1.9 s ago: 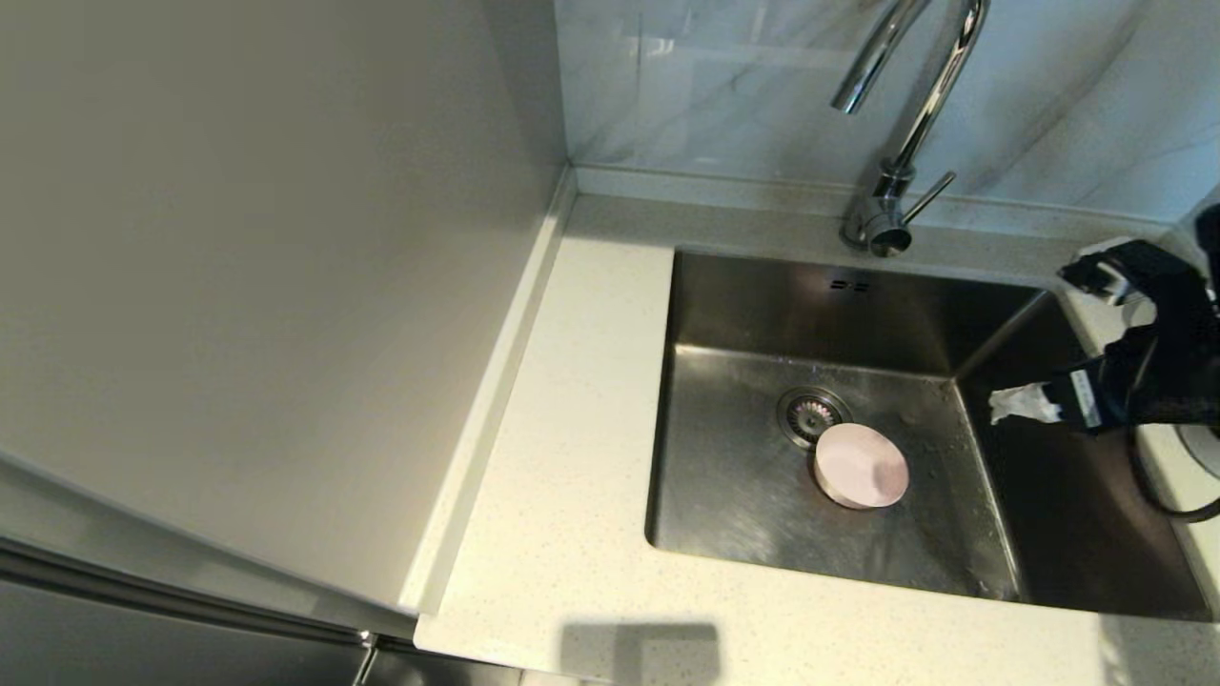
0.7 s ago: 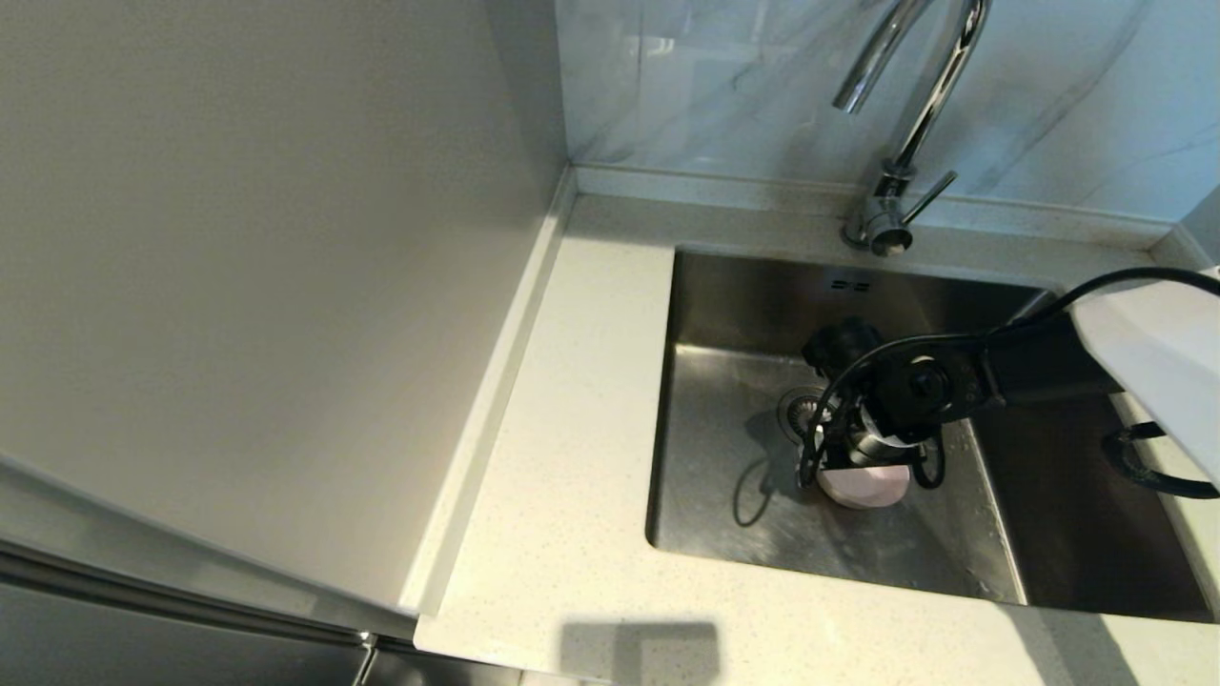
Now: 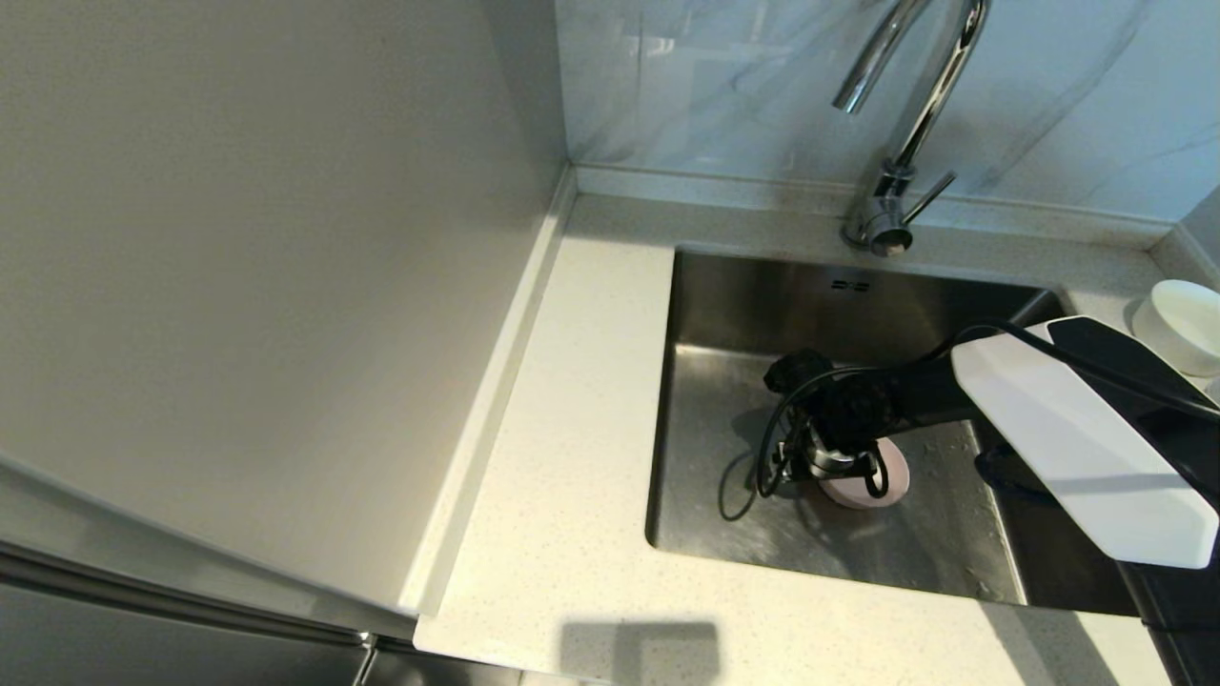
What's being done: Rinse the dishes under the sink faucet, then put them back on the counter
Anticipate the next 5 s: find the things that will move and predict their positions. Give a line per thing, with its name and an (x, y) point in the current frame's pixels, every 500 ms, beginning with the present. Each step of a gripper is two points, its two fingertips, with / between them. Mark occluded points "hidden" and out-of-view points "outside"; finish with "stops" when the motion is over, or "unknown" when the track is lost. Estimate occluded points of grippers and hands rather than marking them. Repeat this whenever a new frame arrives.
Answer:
pink bowl: (862, 469) (865, 469) (886, 456) (919, 424) (848, 353) (835, 229) (889, 209) (949, 213) (1043, 231) (1138, 309) hidden
robot's right gripper: (786, 475)/(854, 468) (802, 471)/(839, 467) (832, 451)/(834, 450) (889, 426)/(892, 426) (810, 333)/(812, 335) (792, 154)/(792, 158) (784, 166)/(784, 170) (872, 122)/(872, 126) (1019, 162)/(1016, 167) (1124, 212)/(1121, 217) (1146, 140)/(1144, 148)

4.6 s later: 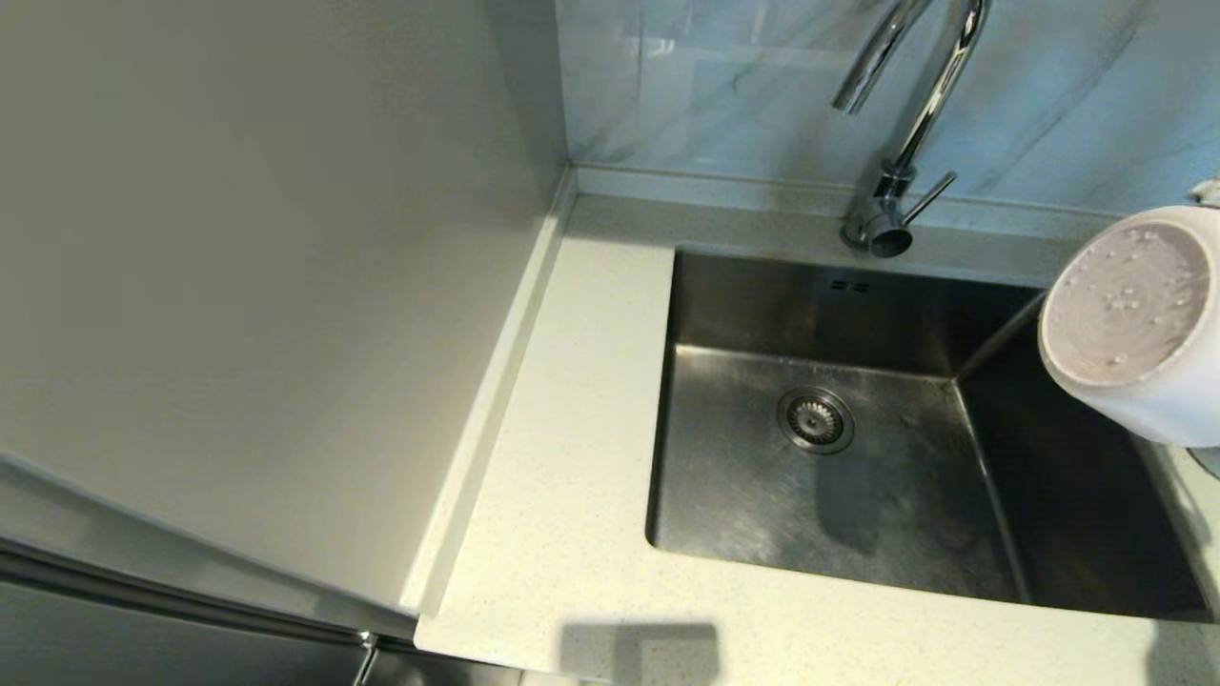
robot's right gripper: (1167, 206)/(1164, 212) (1040, 226)/(1041, 233) outside outside outside outside outside outside outside outside outside

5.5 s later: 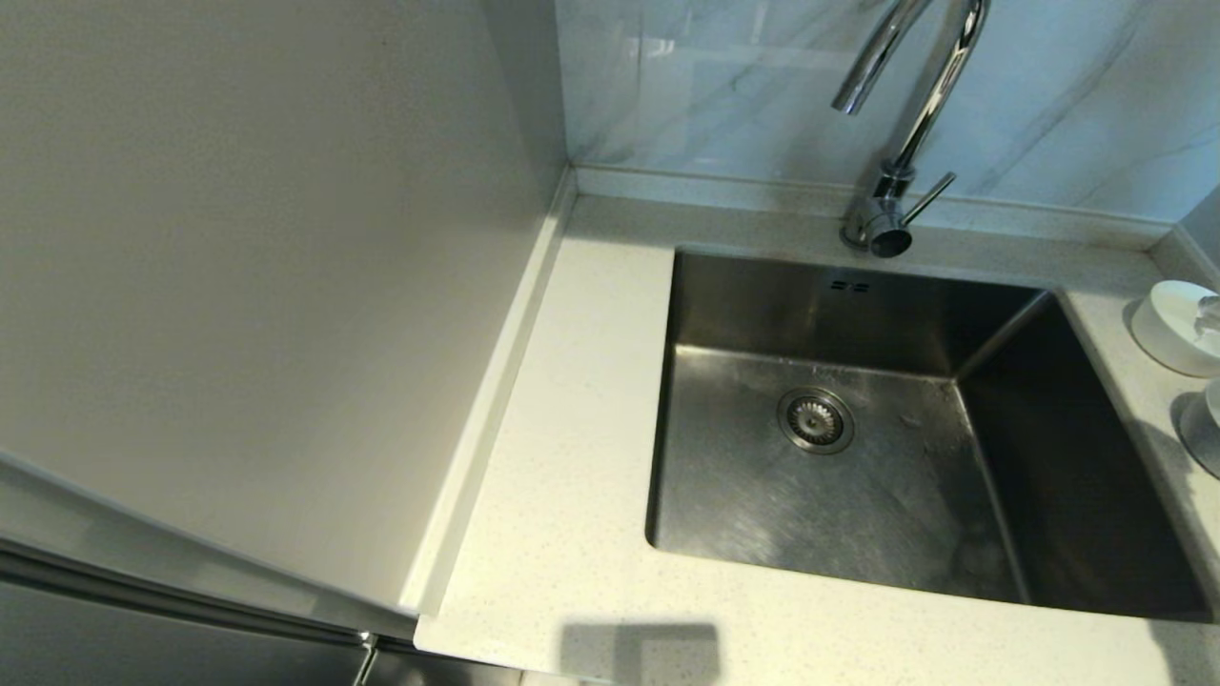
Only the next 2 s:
robot's right gripper: (1205, 317)/outside outside outside outside outside

